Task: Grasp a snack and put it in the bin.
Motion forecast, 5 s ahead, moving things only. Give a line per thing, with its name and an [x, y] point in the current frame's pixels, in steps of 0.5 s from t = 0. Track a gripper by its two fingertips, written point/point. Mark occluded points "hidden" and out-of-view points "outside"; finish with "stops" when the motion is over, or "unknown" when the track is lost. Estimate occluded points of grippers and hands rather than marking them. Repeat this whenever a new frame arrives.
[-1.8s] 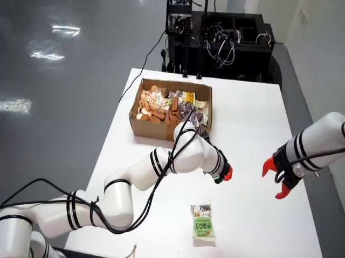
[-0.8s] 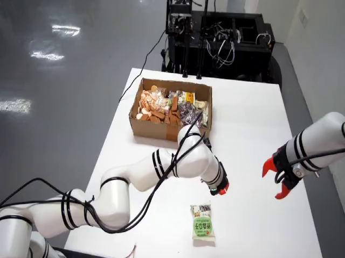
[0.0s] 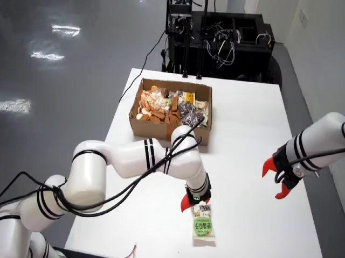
green and white snack packet: [203, 223] [203, 223] [203, 223] [204, 222] [205, 223] [211, 205] [211, 165] [203, 124] [193, 112] [184, 117] [182, 118]
left gripper: [182, 212]/[207, 204] [192, 224]/[216, 219] [190, 225]/[212, 219] [193, 223]/[213, 218] [195, 223]/[213, 218] [202, 207]/[216, 201] [205, 168]/[215, 161] [198, 126]/[205, 119] [190, 104]/[197, 92] [184, 94]/[191, 74] [189, 99]/[195, 83]

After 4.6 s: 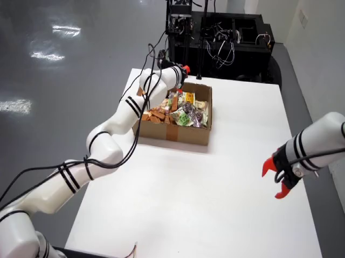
left gripper: [182, 92]/[190, 70] [191, 100]/[196, 86] [200, 108]/[203, 101] [207, 122]/[209, 119] [210, 158]/[212, 156] [210, 197]/[212, 196] [210, 201]/[212, 199] [210, 193]/[212, 192] [216, 185]/[218, 184] [222, 177]/[224, 175] [231, 167]/[233, 165]

